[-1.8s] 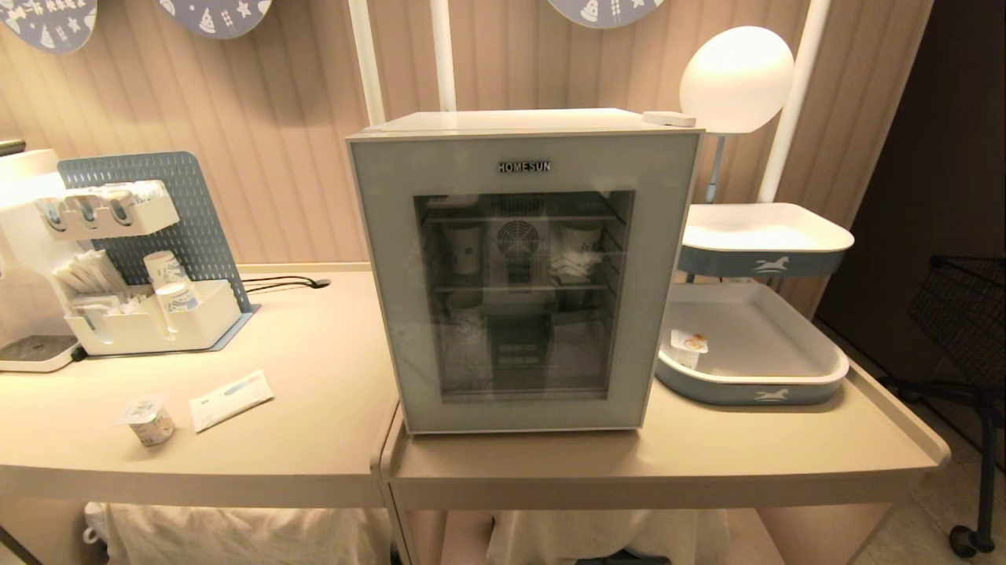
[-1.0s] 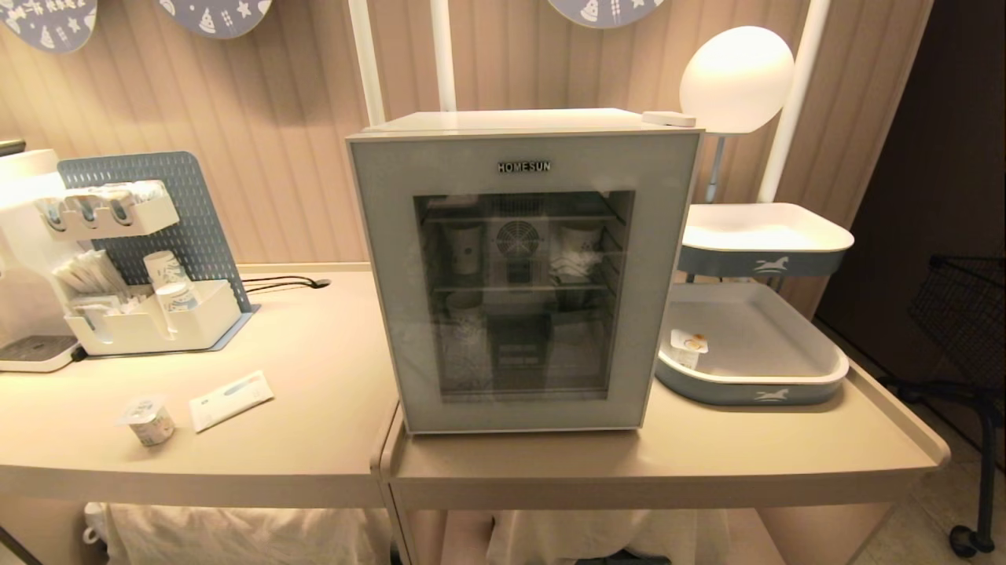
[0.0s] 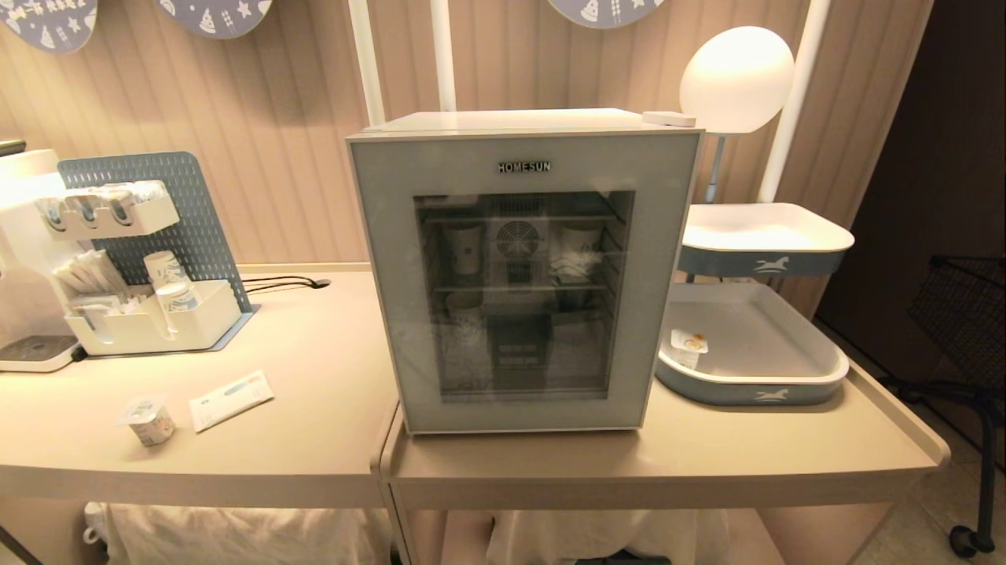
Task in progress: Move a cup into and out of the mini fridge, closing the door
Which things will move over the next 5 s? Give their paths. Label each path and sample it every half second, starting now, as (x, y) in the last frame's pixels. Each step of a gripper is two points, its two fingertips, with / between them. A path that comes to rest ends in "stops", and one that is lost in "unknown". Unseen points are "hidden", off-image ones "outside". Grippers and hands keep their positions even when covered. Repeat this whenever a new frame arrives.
robot's left gripper: outside (67, 262)/(69, 261) (236, 233)/(236, 232) (291, 275)/(302, 272) (332, 305)/(347, 302) (351, 317)/(358, 322) (374, 320)/(383, 340) (374, 317)/(386, 341) (386, 314)/(404, 342) (403, 322)/(421, 348) (404, 328)/(421, 353)

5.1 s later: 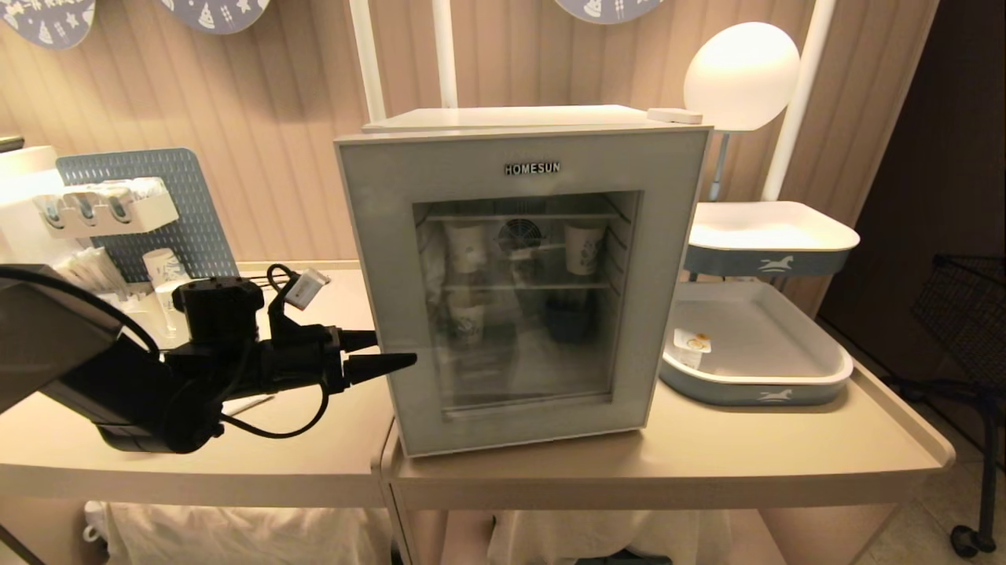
mini fridge glass door: (522, 286) (514, 297) (514, 298) (513, 303) (512, 308) (517, 326) (551, 348) (712, 367) (800, 374) (818, 372) (817, 373)
robot's left gripper: (402, 330)/(419, 355) (372, 343)/(387, 374) (290, 335)/(310, 349) (350, 343)/(351, 344) (407, 361)/(408, 361) (421, 378)/(422, 379) (495, 405)/(496, 406) (581, 466)/(582, 468) (561, 462)/(563, 464) (406, 383)/(408, 385) outside

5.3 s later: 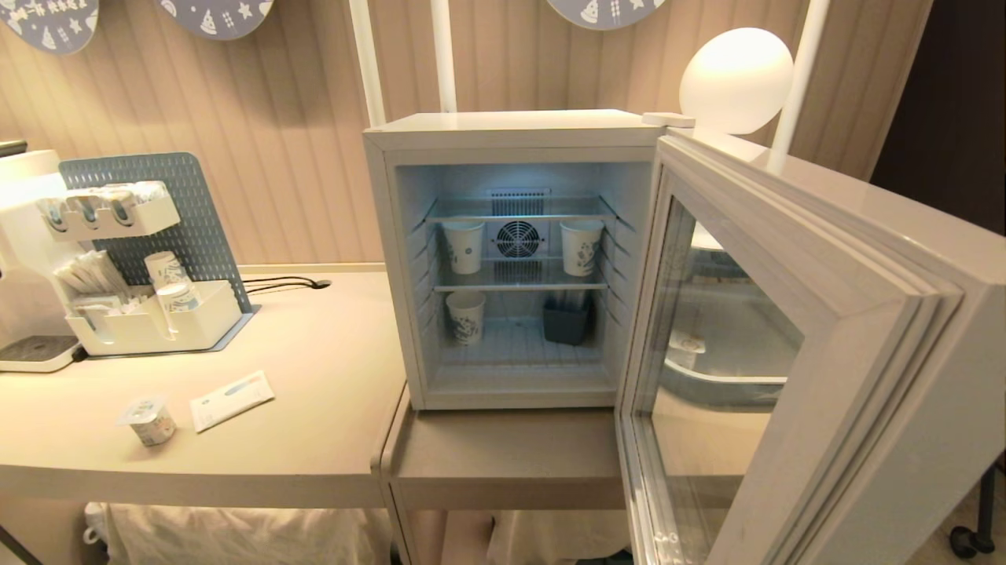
mini fridge glass door: (816, 374) (817, 373) (818, 372) (813, 369) (783, 356) (753, 342) (772, 329) (829, 312) (846, 293) (873, 285) (910, 286)
small sealed white cup: (148, 422) (148, 422) (148, 422) (153, 418) (181, 398) (208, 378) (244, 366) (293, 357) (343, 341) (389, 332) (434, 331)

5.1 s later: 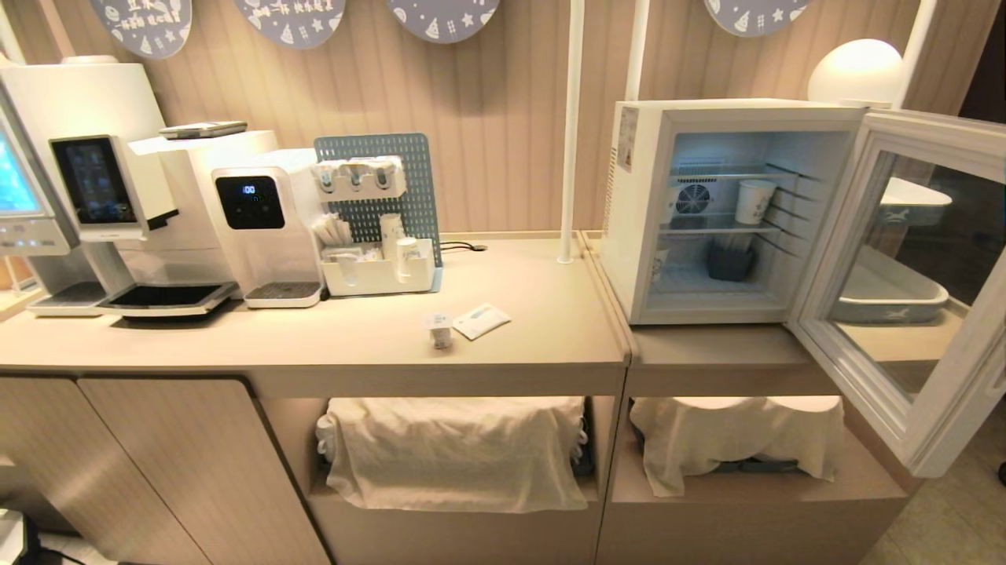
mini fridge glass door: (915, 286) (945, 306) (975, 326) (982, 354) (989, 381) (993, 399) stops
small sealed white cup: (440, 331) (481, 346) (522, 361) (525, 378) (528, 395) (530, 406) stops
robot's right gripper: outside outside outside outside outside (848, 389)/(872, 385) (665, 435)/(702, 416) (595, 455)/(647, 428) (559, 444)/(614, 412) (531, 429)/(586, 398) (520, 423)/(573, 394)

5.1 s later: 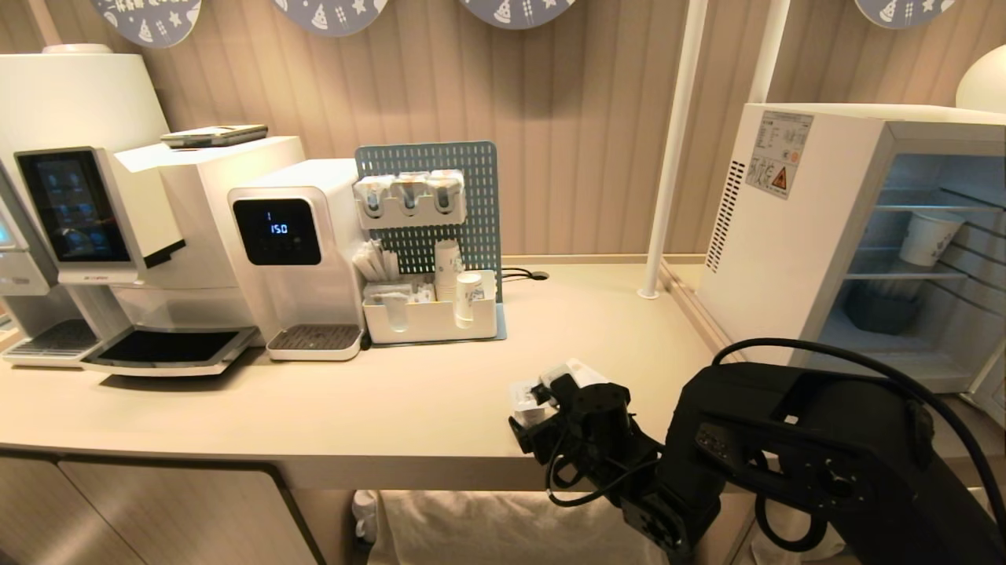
small sealed white cup: (530, 406) (530, 406) (530, 406) (530, 406) (536, 401) (559, 395) (619, 385) (696, 363) hidden hidden hidden
robot's right gripper: (517, 422)/(570, 392) (513, 418)/(565, 388) (509, 407)/(560, 379) (519, 403)/(557, 382) (526, 401)/(554, 385) (547, 394)/(574, 380) (597, 374)/(630, 361) (740, 353)/(790, 343) outside outside outside

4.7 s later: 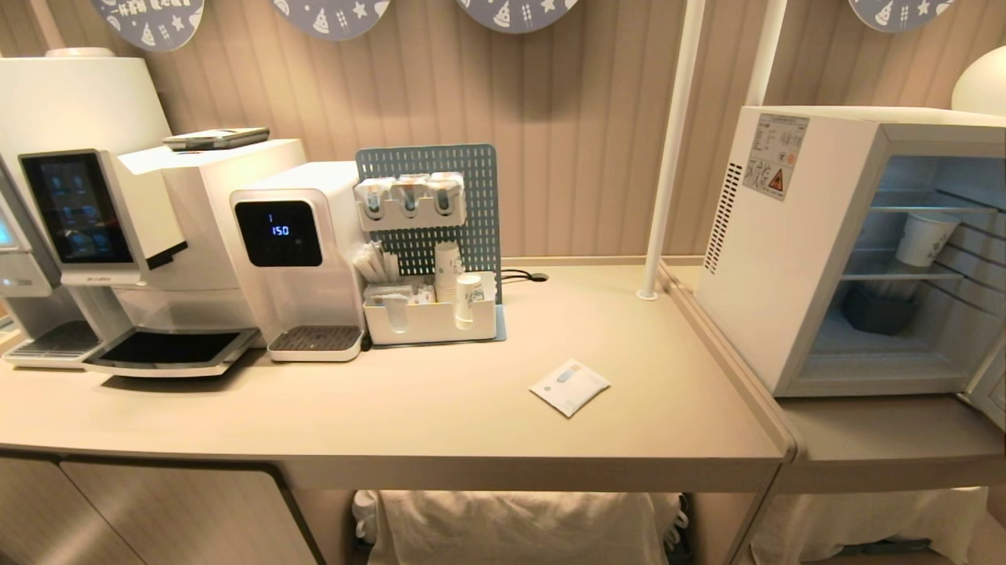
mini fridge glass door: (993, 399) (993, 399) (991, 396) (978, 385) (960, 372) (950, 370) (961, 409) (962, 415) (964, 422) (962, 421) (953, 400)

